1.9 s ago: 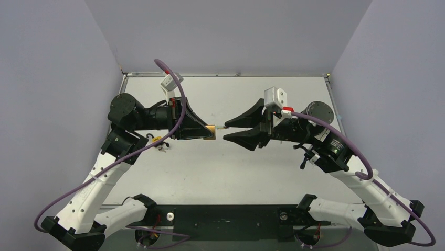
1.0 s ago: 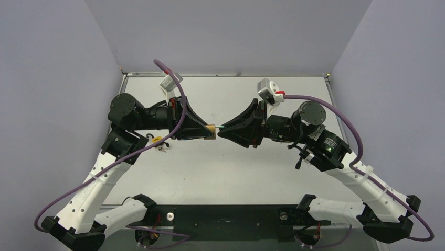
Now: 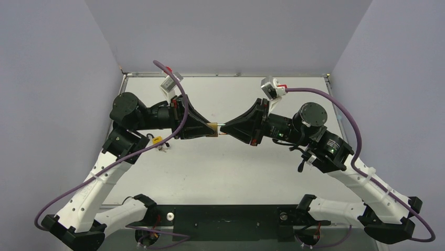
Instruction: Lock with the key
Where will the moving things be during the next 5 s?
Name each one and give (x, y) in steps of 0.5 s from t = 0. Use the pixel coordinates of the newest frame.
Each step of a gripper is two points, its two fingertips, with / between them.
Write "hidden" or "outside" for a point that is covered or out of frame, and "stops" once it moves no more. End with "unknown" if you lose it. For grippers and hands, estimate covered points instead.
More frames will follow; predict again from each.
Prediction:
brass padlock: (216, 130) (220, 127) (227, 123) (226, 124) stops
left gripper: (215, 132)/(213, 128) (215, 132)/(214, 127) (213, 134)/(215, 127) (214, 131)/(214, 120) (214, 129)/(216, 114) (215, 128)/(218, 114) (217, 128)/(219, 116) (219, 126)/(219, 118) stops
right gripper: (222, 127)/(220, 130) (225, 125)/(224, 128) (233, 122)/(231, 125) (232, 123)/(231, 125) (230, 123)/(228, 125) (228, 122)/(227, 125) (228, 122)/(227, 125) (228, 122)/(227, 125) (229, 120)/(228, 123) (240, 115)/(236, 122) (240, 116)/(236, 122)

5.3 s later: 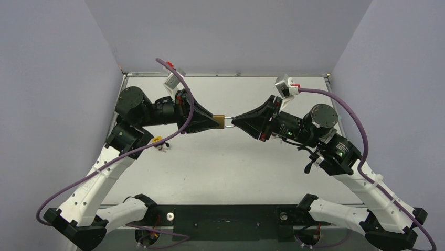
brass padlock: (222, 122) (221, 121) (220, 121) (223, 113) (223, 113) (222, 113) (221, 113) (219, 112) (217, 110) (215, 101) (211, 87)
left gripper: (220, 124)/(218, 121) (219, 123)/(217, 120) (218, 123)/(216, 119) (221, 115)/(219, 112) (222, 115)/(220, 111) (221, 115)/(219, 112) (220, 116)/(218, 112) (218, 115)/(217, 111) (217, 112)/(215, 109) (216, 102)/(214, 99) (214, 89)/(210, 85)
right gripper: (233, 119)/(232, 123) (231, 119)/(229, 122) (229, 119)/(227, 121) (230, 110)/(228, 113) (229, 110)/(227, 113) (227, 110)/(226, 113) (226, 110)/(225, 113) (223, 109)/(223, 112) (221, 108)/(220, 111) (219, 98)/(218, 101) (216, 83)/(215, 86)

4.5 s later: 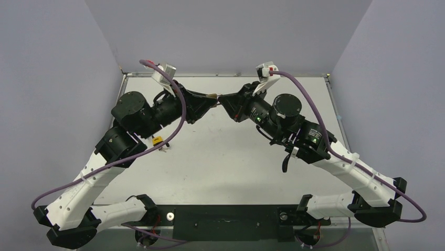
brass padlock: (215, 100) (210, 86) (208, 75) (213, 75) (218, 81) (223, 95) (224, 103) (224, 111) (226, 119) (227, 125) (227, 123)
left gripper: (216, 101)/(213, 98) (213, 88)/(210, 84) (211, 78)/(208, 72) (216, 78)/(213, 73) (221, 84)/(218, 80) (225, 99)/(223, 94) (226, 108)/(223, 103) (225, 117)/(223, 109) (220, 124)/(222, 113) (215, 130)/(221, 116) (219, 130)/(221, 121)
right gripper: (218, 97)/(218, 100) (215, 82)/(215, 85) (213, 71)/(212, 74) (217, 72)/(216, 75) (221, 79)/(221, 82) (225, 93)/(225, 96) (225, 102)/(224, 105) (226, 110)/(225, 113) (230, 117)/(229, 119) (233, 122)/(232, 125) (233, 120)/(231, 123)

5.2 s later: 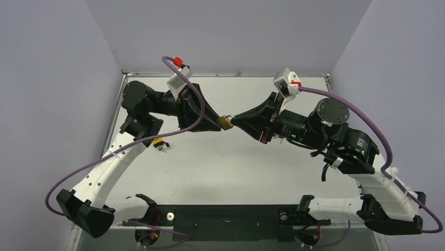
brass padlock: (227, 122) (228, 121) (228, 121) (238, 118) (249, 120) (256, 128) (250, 134) (246, 133) (243, 134) stops
small silver keys: (218, 126) (218, 126) (218, 125) (223, 129) (232, 133) (242, 136) (243, 137) (241, 135) stops
left gripper: (221, 130)/(221, 123) (221, 130)/(220, 123) (221, 130)/(220, 124) (225, 129)/(225, 124) (233, 131)/(234, 127) (243, 135)/(245, 133) (243, 136)/(245, 134) (236, 133)/(241, 129) (216, 121)/(221, 118) (188, 121)/(193, 117) (156, 130)/(161, 124)
right gripper: (232, 119)/(231, 122) (232, 118)/(231, 121) (232, 118)/(231, 121) (243, 115)/(242, 118) (253, 117)/(252, 120) (258, 124)/(257, 127) (251, 130)/(250, 133) (248, 129)/(247, 132) (242, 130)/(241, 134) (240, 128)/(238, 133) (239, 123)/(237, 129)

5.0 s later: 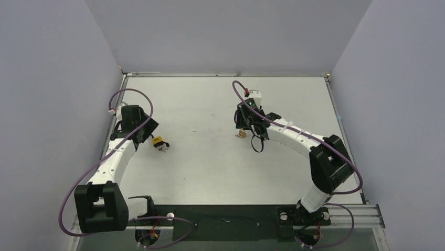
yellow padlock with keys: (157, 141) (157, 141) (157, 141) (160, 144) (178, 150) hidden hidden hidden hidden hidden (220, 134)
left gripper: (154, 130)/(159, 124) (145, 142)/(149, 131) (148, 138)/(152, 128) (153, 138)/(157, 132) (170, 147)/(175, 142) (164, 148)/(170, 141) (150, 146)/(156, 136) (144, 145)/(150, 134) (145, 142)/(151, 131) (168, 130)/(173, 123) (199, 115)/(200, 112)
right gripper: (238, 123)/(237, 128) (239, 117)/(238, 124) (237, 117)/(237, 125) (230, 121)/(230, 129) (218, 128)/(220, 137) (202, 137)/(205, 146) (183, 146)/(190, 155) (174, 150)/(182, 158) (178, 152)/(184, 158) (201, 147)/(206, 152) (221, 136)/(224, 140)

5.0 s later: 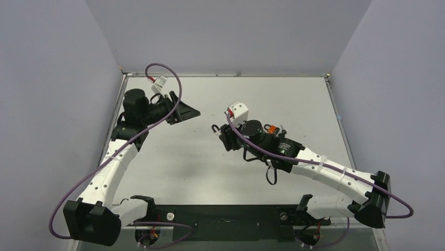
yellow padlock with keys: (220, 134) hidden hidden hidden hidden hidden (224, 105) (221, 99) stops
left gripper: (200, 114)/(200, 112) (208, 121)/(209, 119) (214, 128)/(216, 125) (221, 134)/(222, 131) (223, 136)/(225, 134) (222, 133)/(224, 130) (214, 109)/(214, 106) (209, 98)/(210, 95) (207, 94)/(207, 92) stops
right gripper: (221, 136)/(224, 139) (224, 138)/(227, 141) (227, 139)/(229, 143) (229, 141)/(232, 145) (230, 142)/(233, 147) (231, 136)/(232, 148) (246, 98)/(234, 114) (234, 89)/(224, 105) (224, 90)/(216, 104) stops

